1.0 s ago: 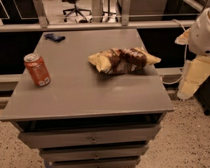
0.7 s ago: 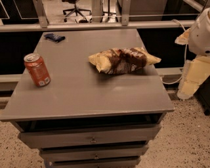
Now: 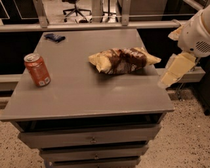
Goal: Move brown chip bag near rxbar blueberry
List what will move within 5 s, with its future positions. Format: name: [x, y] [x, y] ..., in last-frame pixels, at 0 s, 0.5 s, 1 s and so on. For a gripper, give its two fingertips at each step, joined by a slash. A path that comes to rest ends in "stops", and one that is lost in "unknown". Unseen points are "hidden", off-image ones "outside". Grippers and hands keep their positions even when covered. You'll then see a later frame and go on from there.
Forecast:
brown chip bag: [123, 61] [123, 61] [123, 61] [123, 61] [123, 61] [123, 59] [122, 58] [120, 52] [114, 37] [105, 29] [95, 27]
robot gripper with yellow fingers: [161, 86]/[169, 36] [145, 74]/[160, 32] [136, 70]/[152, 32] [130, 71]/[145, 34] [125, 71]/[138, 36] [123, 64]/[132, 40] [121, 56]/[127, 43] [118, 46]/[121, 41] [113, 30]/[116, 25] [103, 21]/[106, 17] [93, 19]/[96, 15]

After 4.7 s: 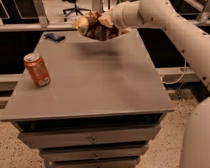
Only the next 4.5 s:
brown chip bag: [101, 27] [93, 27] [89, 27] [87, 27] [86, 26] [86, 26] [86, 27] [85, 30] [85, 32] [85, 32]
robot gripper with yellow fingers: [99, 19]/[102, 15] [90, 19]/[94, 15] [86, 20]/[89, 16] [84, 21]/[87, 16] [82, 20]/[86, 15] [83, 20]/[86, 15] [85, 24]/[93, 12] [88, 30]/[103, 8] [91, 37]/[113, 4] [107, 36]/[132, 2]

